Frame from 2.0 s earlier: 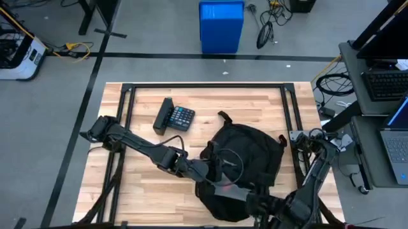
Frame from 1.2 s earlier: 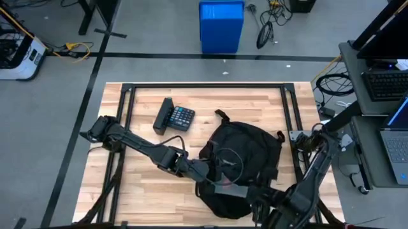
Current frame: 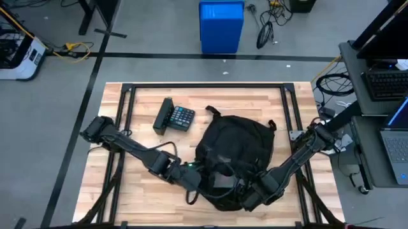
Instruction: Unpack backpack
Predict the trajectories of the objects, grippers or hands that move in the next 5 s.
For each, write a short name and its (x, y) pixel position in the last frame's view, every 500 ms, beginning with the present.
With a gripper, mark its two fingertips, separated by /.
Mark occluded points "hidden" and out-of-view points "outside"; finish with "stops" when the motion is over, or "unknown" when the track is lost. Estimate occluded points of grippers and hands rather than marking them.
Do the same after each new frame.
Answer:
black backpack: (234, 160) (233, 159) (236, 163) (242, 167) (243, 167) (242, 168) (239, 170) (241, 169) (244, 169) (247, 168) (250, 168)
translucent mesh pouch with pink zipper: (226, 176) (224, 174) (228, 177) (231, 182) (231, 182) (231, 184) (229, 186) hidden hidden hidden hidden
left gripper: (229, 159)/(231, 175) (215, 177)/(218, 190) (232, 176)/(233, 181) (238, 177)/(238, 181) (236, 184)/(235, 188) (235, 189)/(234, 193) (230, 196)/(228, 200) (232, 195)/(230, 201) (235, 192)/(233, 201) (239, 190)/(237, 200) (246, 182)/(242, 197)
right gripper: (240, 170)/(242, 169) (238, 169)/(240, 167) (242, 170)/(244, 169) (247, 174)/(249, 172) stops

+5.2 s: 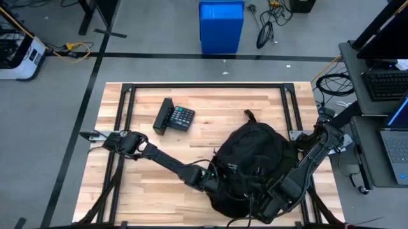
black backpack: (251, 169) (252, 170) (253, 173) (248, 171) (242, 170) (239, 168) (239, 167) (239, 166) (238, 166) (239, 167) (244, 170)
translucent mesh pouch with pink zipper: hidden hidden hidden hidden hidden (228, 180) (219, 184) (198, 180) (178, 172) (184, 180) (184, 175)
left gripper: (249, 179)/(245, 195) (251, 176)/(246, 192) (251, 182)/(251, 185) (241, 181)/(241, 184) (232, 179)/(232, 182) (222, 177)/(222, 180) (211, 174)/(212, 176) (188, 162)/(189, 164) (180, 163)/(181, 165) (181, 166)/(182, 168) (178, 162)/(178, 164)

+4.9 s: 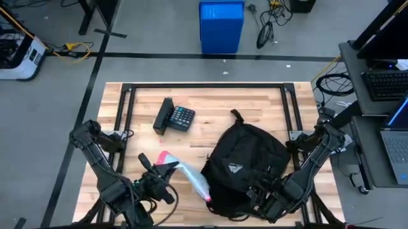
black backpack: (243, 170) (248, 172) (250, 173) (252, 174) (252, 172) (249, 166) (249, 167) (248, 167) (247, 156) (245, 142) (243, 130)
translucent mesh pouch with pink zipper: (184, 175) (187, 176) (187, 179) (187, 181) (186, 183) (183, 185) (182, 187) (181, 188) (181, 184) (175, 181) (173, 180)
left gripper: (178, 162)/(178, 163) (177, 163)/(177, 165) (175, 163)/(176, 165) (173, 162)/(174, 164) (171, 165)/(171, 167) (167, 172)/(167, 174) (164, 177)/(164, 179) (162, 180)/(163, 182) (161, 183)/(162, 184) (159, 189)/(159, 191) (158, 193)/(156, 195)
right gripper: (251, 174)/(253, 172) (254, 176)/(256, 175) (257, 179)/(259, 178) (259, 183)/(261, 181) (257, 181)/(259, 180) (247, 172)/(249, 171) (246, 174)/(253, 170) (243, 193)/(255, 189) (234, 188)/(241, 185) (229, 174)/(233, 172) (228, 160)/(232, 158)

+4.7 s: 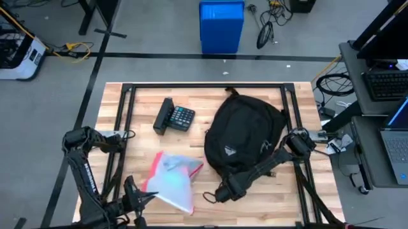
black backpack: (244, 135) (243, 126) stops
translucent mesh pouch with pink zipper: (172, 180) (173, 181) (173, 181) (174, 181) (174, 182) (174, 183) (175, 183) (174, 182) (173, 181) (179, 182) (187, 183)
left gripper: (158, 192)/(157, 195) (157, 193)/(156, 196) (158, 194)/(156, 196) (159, 193)/(158, 196) (160, 193)/(159, 195) (162, 191)/(161, 194) (162, 191)/(161, 194) (162, 191)/(161, 194) (162, 191)/(161, 194) (164, 190)/(163, 194) (166, 188)/(165, 195)
right gripper: (228, 167)/(232, 166) (228, 155)/(232, 153) (224, 175)/(226, 175) (208, 199)/(209, 201) (192, 182)/(192, 186) (191, 182)/(193, 192) (203, 185)/(206, 196) (191, 169)/(192, 180) (190, 170)/(191, 174) (198, 170)/(199, 173) (208, 170)/(209, 173)

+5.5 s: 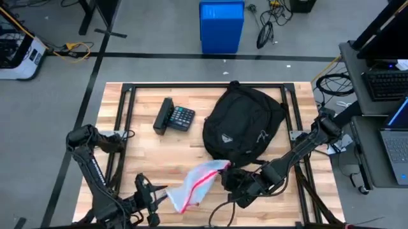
left gripper: (168, 186)/(168, 195) (170, 188)/(172, 200) (172, 191)/(176, 205) (175, 194)/(180, 211) (176, 192)/(181, 207) (178, 189)/(182, 202) (178, 191)/(181, 200) (179, 194)/(180, 199) stops
right gripper: (219, 170)/(219, 172) (219, 168)/(220, 171) (219, 167)/(220, 169) (219, 165)/(220, 168) (219, 165)/(220, 168) (219, 165)/(220, 168) (219, 165)/(220, 168) (219, 165)/(220, 168) (215, 169)/(215, 173) (204, 180)/(204, 186) (192, 190)/(192, 199)

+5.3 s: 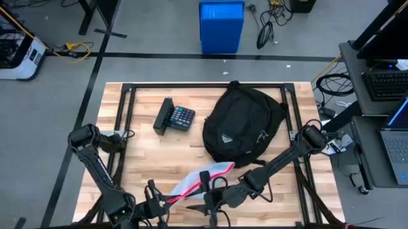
translucent mesh pouch with pink zipper: (200, 181) (200, 181) (201, 183) (201, 183) (201, 183) (200, 184) (200, 183) (199, 183) (199, 182) (195, 185) (193, 188)
right gripper: (186, 196)/(186, 207) (181, 193)/(182, 204) (181, 196)/(181, 201) (182, 198)/(182, 201) (184, 197)/(184, 206) (184, 190)/(184, 202) (184, 189)/(183, 199) (184, 192)/(184, 199) (184, 196)/(185, 199) (188, 198)/(189, 200) (192, 200)/(193, 202)

